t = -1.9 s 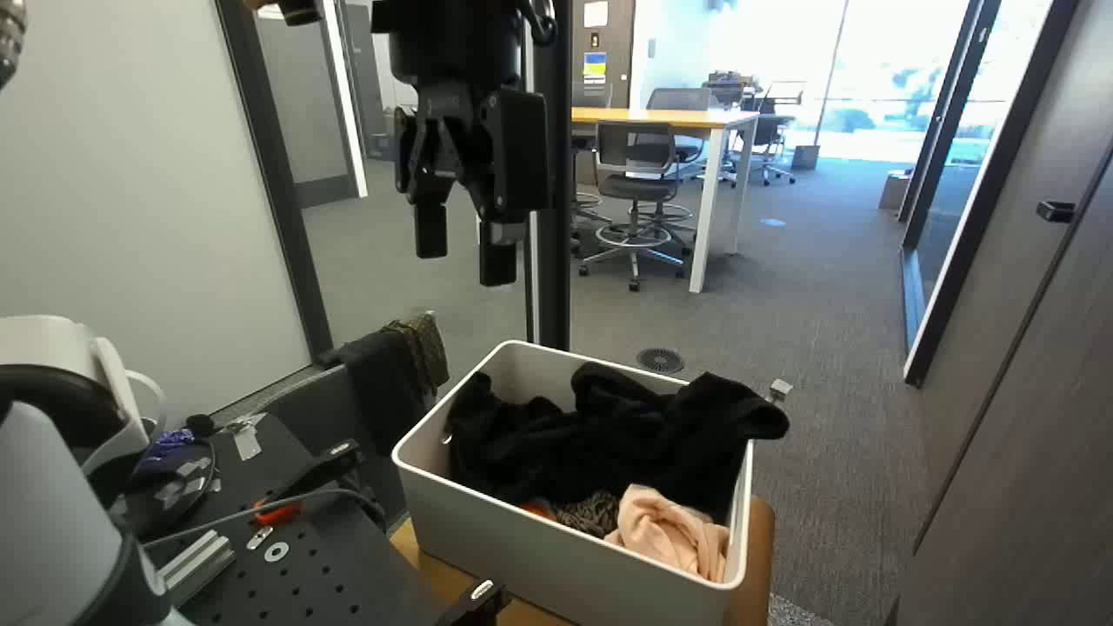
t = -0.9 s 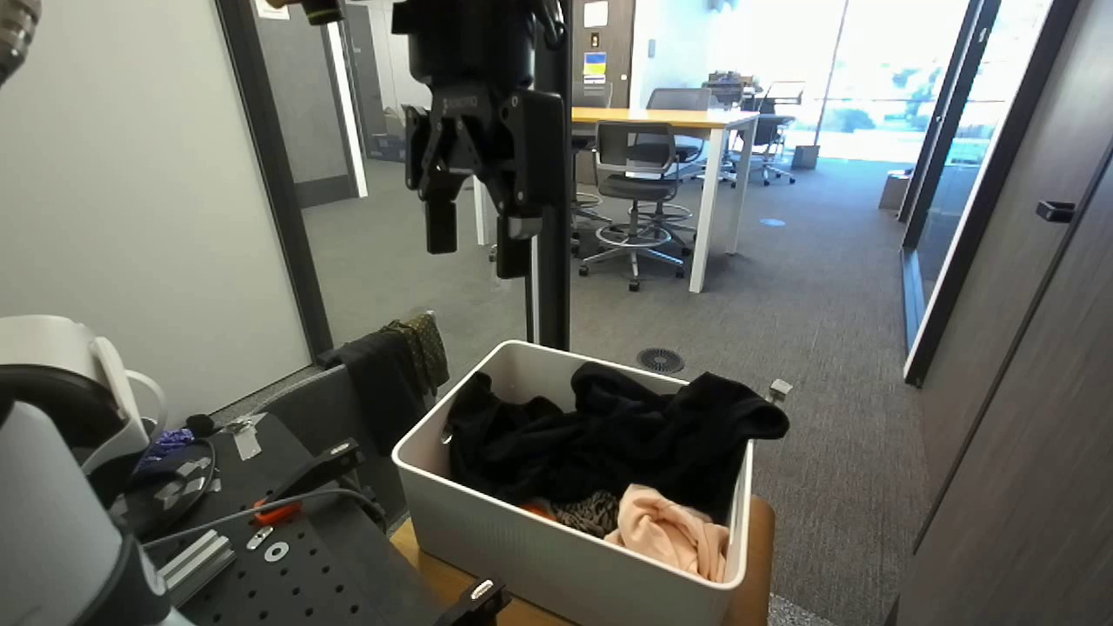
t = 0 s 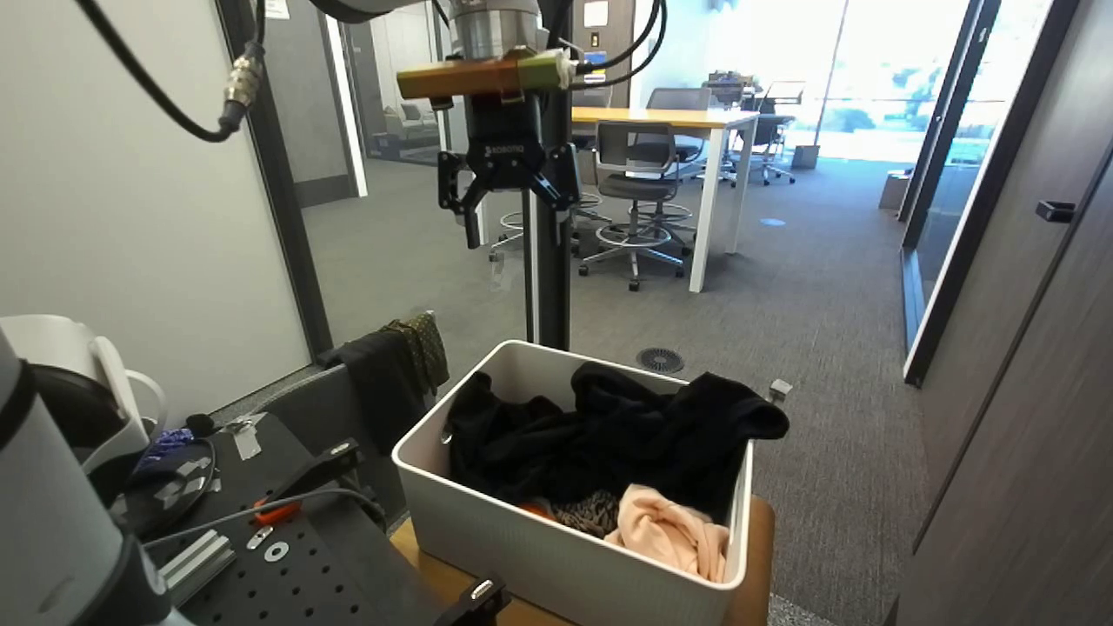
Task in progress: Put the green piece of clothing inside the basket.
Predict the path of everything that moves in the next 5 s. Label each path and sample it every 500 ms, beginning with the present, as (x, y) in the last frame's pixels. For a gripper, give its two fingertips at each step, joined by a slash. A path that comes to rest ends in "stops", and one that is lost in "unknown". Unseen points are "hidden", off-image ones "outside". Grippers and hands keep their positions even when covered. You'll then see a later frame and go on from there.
gripper: (554, 245)/(479, 248) (528, 252)/(462, 258) (485, 251)/(426, 259) (429, 264)/(376, 274) (389, 281)/(339, 292) (378, 293)/(331, 304) (396, 302)/(354, 314) (411, 316)/(371, 327) (410, 322)/(370, 333) (407, 330)/(367, 340) (407, 330)/(367, 341)

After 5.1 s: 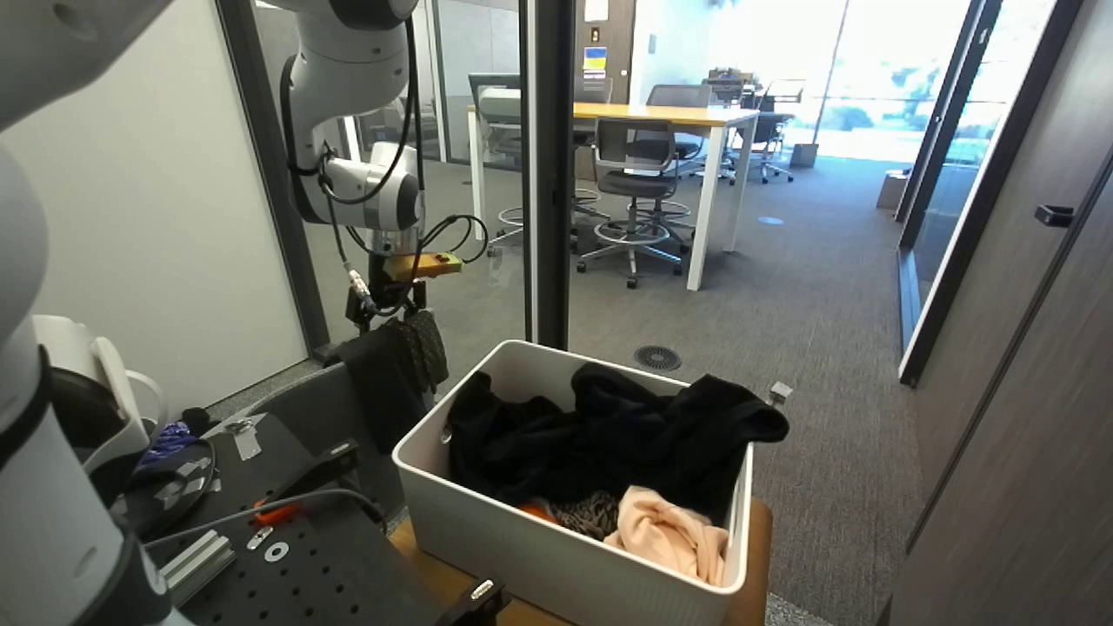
green polka-dot cloth: (416, 348) (416, 348) (414, 347) (413, 347) (410, 344) (411, 323) (475, 287) (534, 275) (599, 295) (630, 369) (623, 427)
gripper: (407, 330)/(367, 341) (401, 337)/(372, 345) (390, 347)/(383, 348) (388, 348)/(385, 349) (391, 340)/(388, 341) (416, 302)/(413, 302) (476, 257)/(473, 257) (529, 223)/(526, 224) (602, 234)/(597, 234) (642, 321)/(637, 321) (616, 391)/(611, 391)

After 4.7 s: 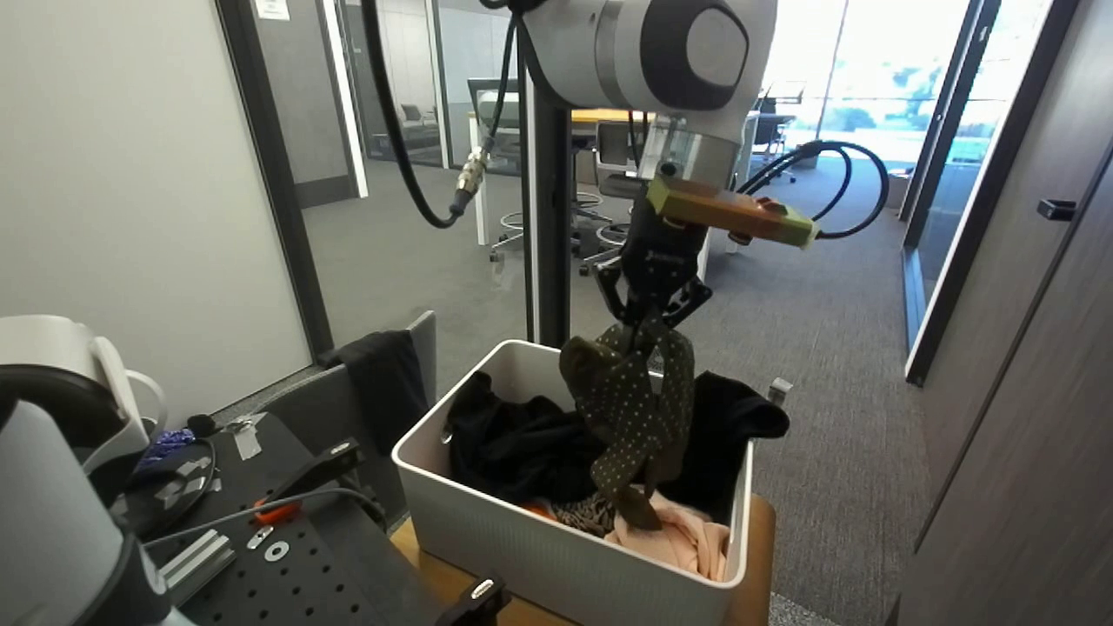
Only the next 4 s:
green polka-dot cloth: (631, 412) (615, 440) (604, 462) (602, 484) (602, 497) stops
gripper: (635, 360)/(630, 359) (597, 410)/(593, 409) (583, 431)/(579, 430) (592, 435)/(577, 431) (625, 423)/(571, 406) (639, 375)/(560, 347) (586, 308)/(503, 279) (535, 262)/(457, 236) (526, 260)/(451, 232)

